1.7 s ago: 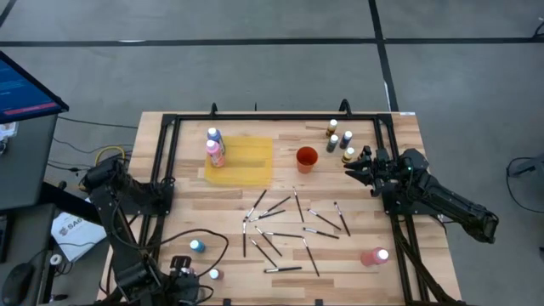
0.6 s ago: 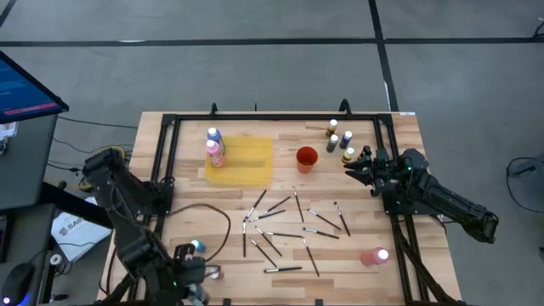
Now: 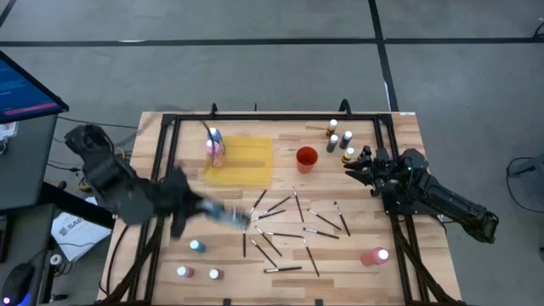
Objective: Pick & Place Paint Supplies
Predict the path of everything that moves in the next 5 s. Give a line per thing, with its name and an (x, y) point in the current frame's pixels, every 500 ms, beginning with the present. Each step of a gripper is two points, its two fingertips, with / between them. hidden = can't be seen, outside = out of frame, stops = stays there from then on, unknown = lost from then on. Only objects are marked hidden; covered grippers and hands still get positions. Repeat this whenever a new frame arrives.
large teal paint bottle: (226, 214) (214, 182) (207, 163) (209, 165) stops
robot's left gripper: (212, 202)/(213, 208) (199, 147)/(203, 152) (200, 155)/(204, 159) (203, 159)/(208, 162) (205, 159)/(210, 162) (208, 158)/(213, 160) (210, 159)/(215, 162) (211, 159)/(216, 162) (210, 161)/(216, 164) (208, 159)/(217, 163) (209, 155)/(219, 161)

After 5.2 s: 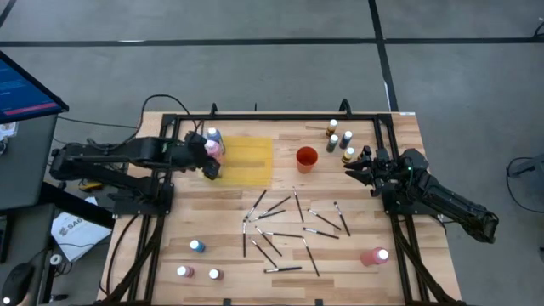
robot's left gripper: (207, 155)/(216, 160) (215, 160)/(218, 165) (203, 133)/(203, 135) (179, 126)/(179, 126) (172, 128)/(172, 128) (175, 127)/(175, 127) (180, 134)/(180, 134) (191, 144)/(191, 144) (187, 153)/(187, 153) (198, 164)/(198, 164) (204, 168)/(204, 168)
robot's right gripper: (345, 171)/(343, 166) (345, 171)/(343, 166) (344, 170)/(344, 165) (346, 162)/(344, 161) (363, 146)/(359, 146) (360, 160)/(356, 154) (365, 207)/(369, 199) (385, 235)/(389, 222) (392, 251)/(395, 236) (381, 251)/(385, 234) (383, 261)/(386, 243)

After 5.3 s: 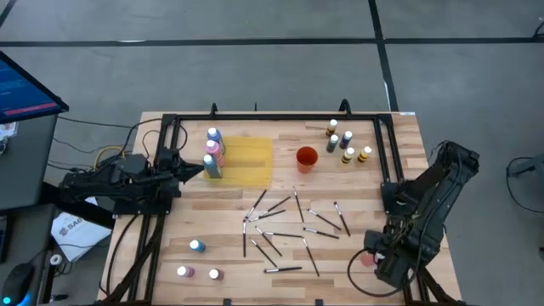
large red paint bottle: (374, 257) (374, 257) (366, 242) (348, 220) (315, 186) (271, 159) (250, 146) stops
robot's right gripper: (383, 261)/(386, 243) (382, 258)/(383, 250) (378, 252)/(379, 244) (361, 217)/(362, 210) (323, 185)/(323, 178) (275, 154)/(276, 147) (257, 145)/(259, 140) (255, 143)/(257, 138) (254, 142)/(256, 136) (250, 139)/(253, 133) (244, 137)/(249, 124)

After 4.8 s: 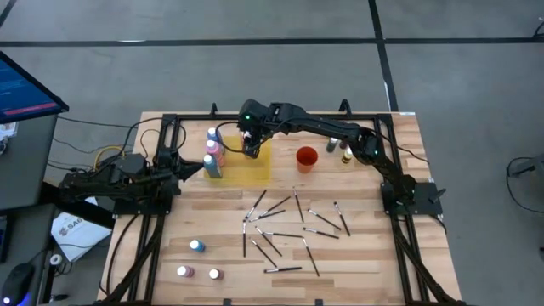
large red paint bottle: (248, 144) (248, 144) (248, 144) (248, 144) (248, 144) (247, 144) (245, 143) (241, 141) (241, 141) (238, 141) (233, 142)
robot's right gripper: (245, 140)/(250, 130) (249, 135)/(251, 127) (249, 140)/(249, 140) (256, 144)/(256, 144) (257, 141)/(257, 141) (255, 146)/(255, 146) (251, 147)/(251, 147) (244, 142)/(244, 142) (251, 144)/(251, 144) (245, 138)/(245, 138) (238, 140)/(238, 140)

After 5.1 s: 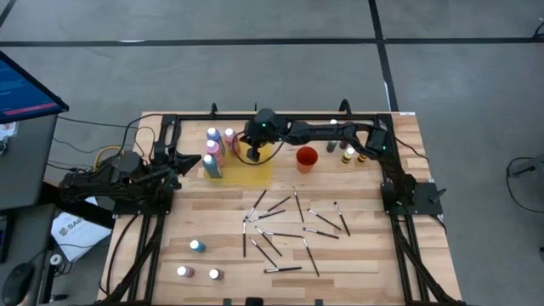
small ochre paint bottle: (332, 128) (332, 128) (332, 128) (332, 128) (332, 128) (332, 128) (332, 128) (332, 128) (332, 128) hidden (257, 135)
robot's right gripper: (240, 140)/(240, 140) (237, 149)/(237, 149) (239, 147)/(239, 147) (277, 127)/(277, 126) (313, 118)/(322, 110) (322, 124)/(331, 117) (324, 128)/(333, 122) (328, 129)/(334, 124) (328, 123)/(332, 120) (297, 114)/(301, 109) (267, 131)/(270, 126)

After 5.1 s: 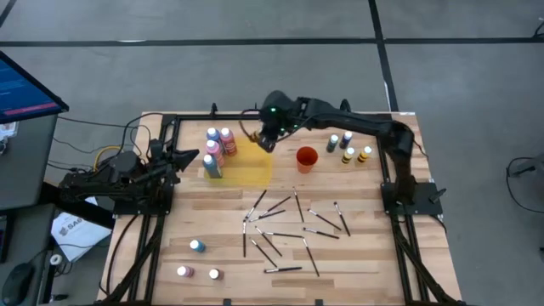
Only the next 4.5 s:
small ochre paint bottle: (257, 135) (242, 145) stops
robot's left gripper: (199, 151)/(199, 151) (202, 152)/(202, 152) (202, 152)/(202, 152) (202, 151)/(202, 151) (202, 151)/(202, 151) (206, 167)/(204, 170) (223, 198)/(220, 203) (209, 224)/(207, 229) (198, 230)/(197, 236) (196, 237)/(194, 243)
robot's right gripper: (259, 134)/(262, 129) (245, 143)/(247, 138) (245, 142)/(247, 137) (245, 142)/(247, 135) (243, 139)/(246, 131) (259, 118)/(263, 104) (290, 113)/(294, 98) (323, 117)/(324, 100) (361, 133)/(359, 116) (369, 139)/(367, 125)

